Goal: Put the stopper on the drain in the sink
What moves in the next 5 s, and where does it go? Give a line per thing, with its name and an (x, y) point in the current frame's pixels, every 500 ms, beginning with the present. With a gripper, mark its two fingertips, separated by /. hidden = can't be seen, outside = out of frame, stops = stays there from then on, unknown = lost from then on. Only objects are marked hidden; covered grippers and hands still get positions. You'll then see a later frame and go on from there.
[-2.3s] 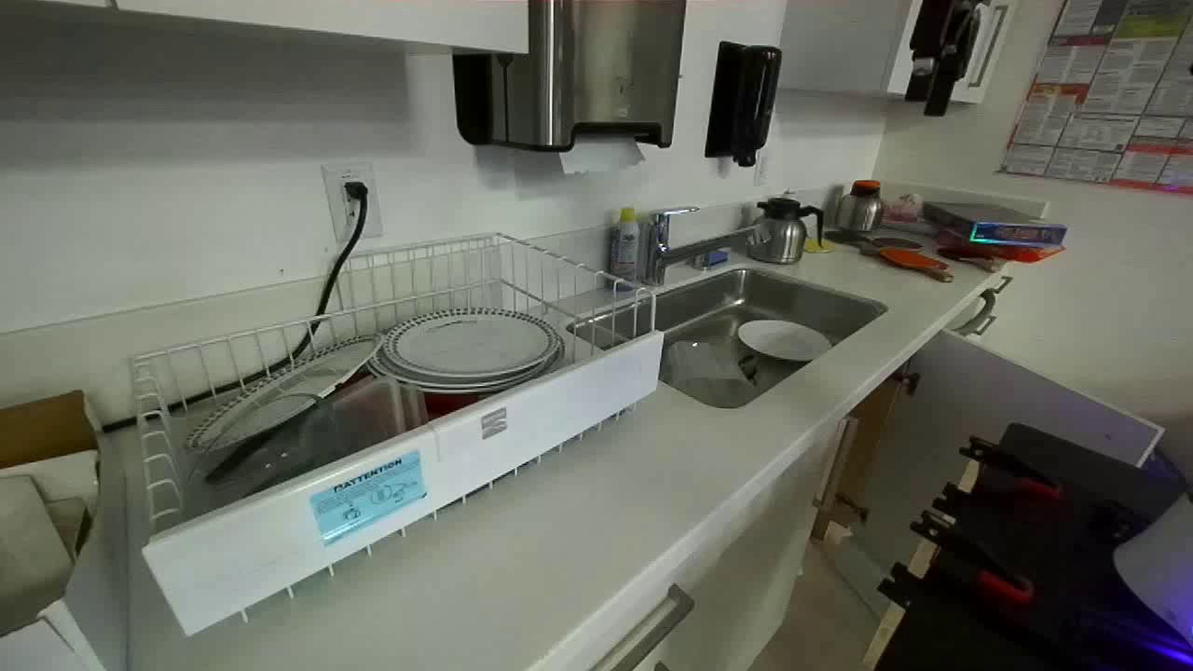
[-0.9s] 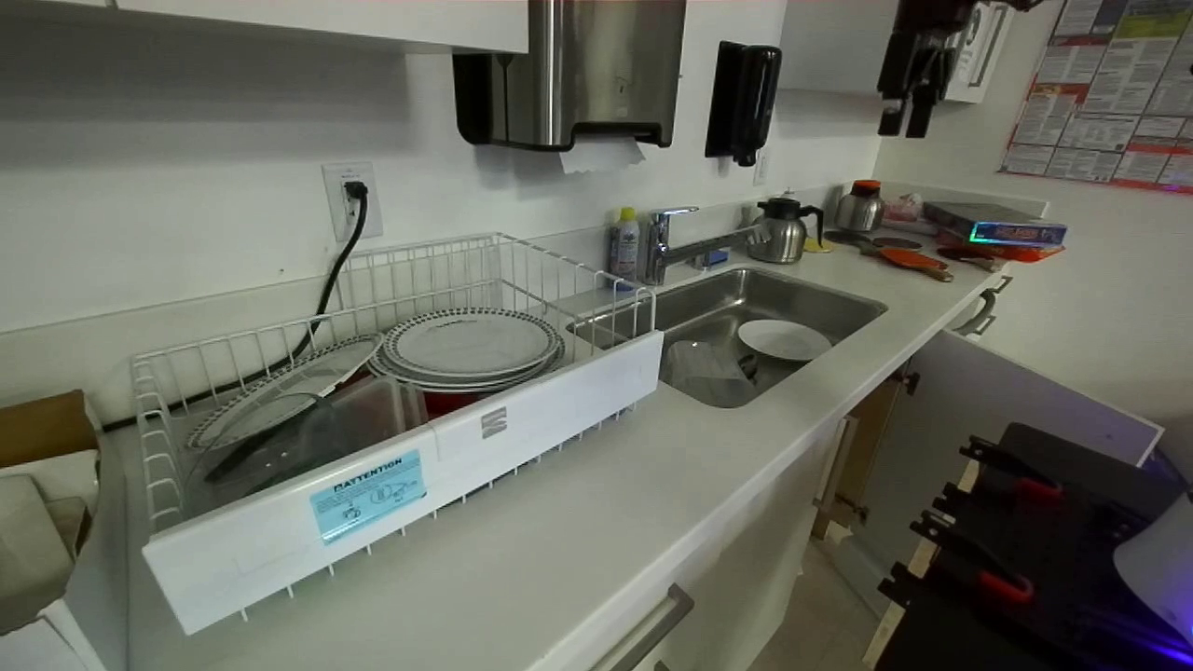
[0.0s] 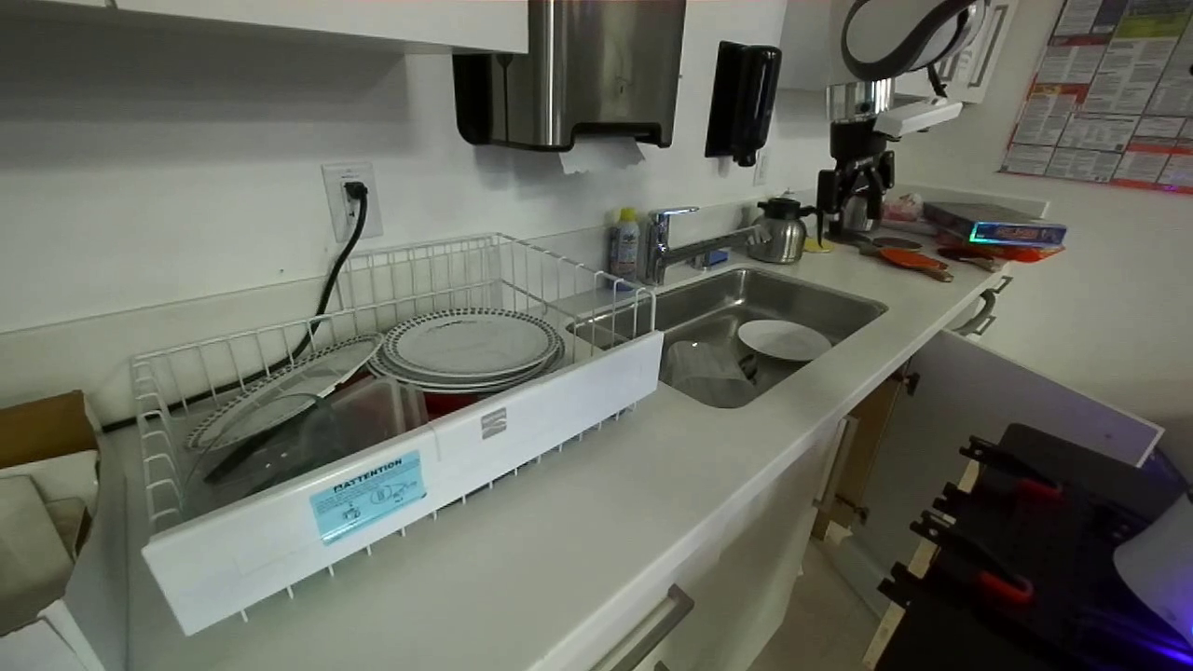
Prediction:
gripper: (871, 218)/(837, 233) (859, 242)/(823, 258) (832, 286)/(792, 301) (818, 307)/(778, 319) (811, 315)/(771, 325) (797, 335)/(757, 344) (786, 344)/(748, 352) (780, 352)/(748, 360) (766, 360)/(756, 362) (759, 359)/(756, 360) (740, 341)/(738, 341)

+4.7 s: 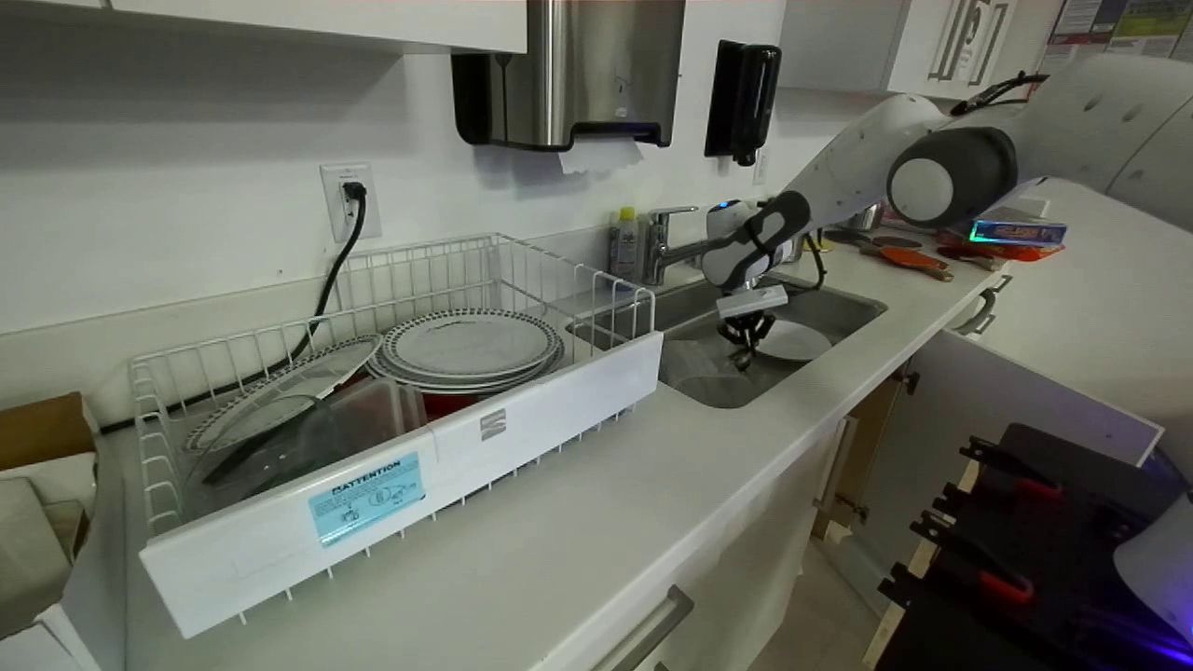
black sink stopper: (740, 358) (730, 352) (721, 346) (712, 345) stops
gripper: (753, 354)/(750, 354) (733, 336)/(730, 336) (733, 339)/(730, 338) (726, 341)/(724, 341) (717, 350)/(715, 349) stops

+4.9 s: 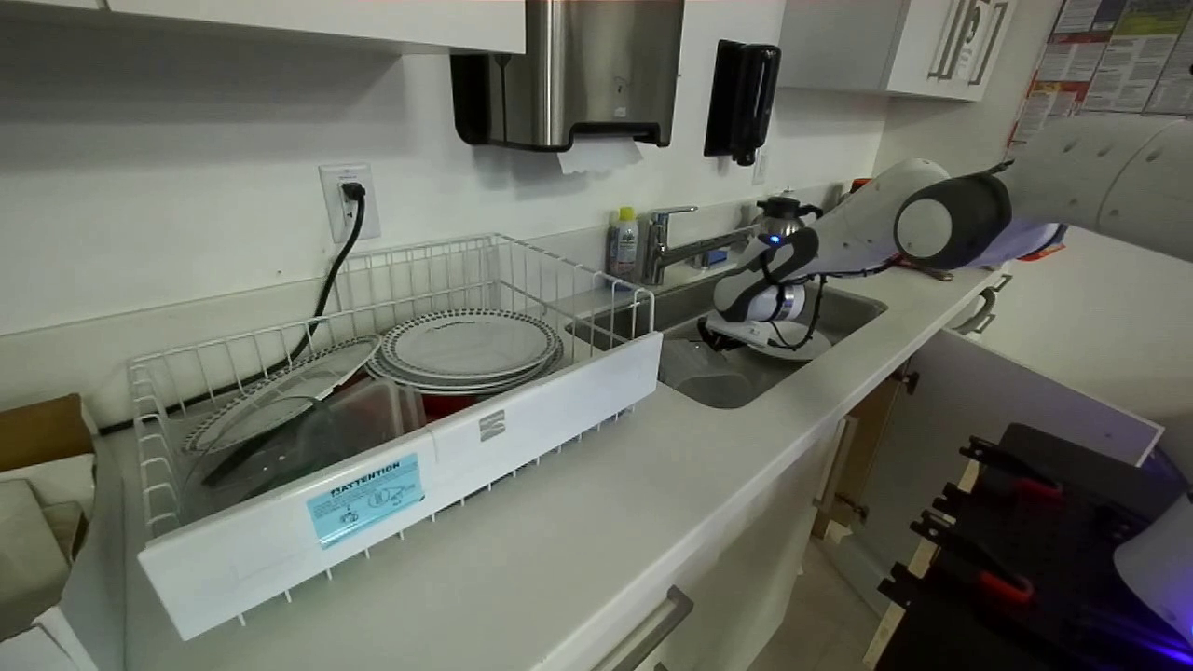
gripper: (713, 353)/(711, 353) (713, 352)/(710, 352) (714, 350)/(712, 349) (721, 355)/(719, 354) (721, 357)/(719, 357) (721, 357)/(718, 356) (725, 355)/(706, 348) (729, 334)/(696, 322) (743, 328)/(709, 320) (742, 342)/(708, 338) (747, 328)/(713, 327)

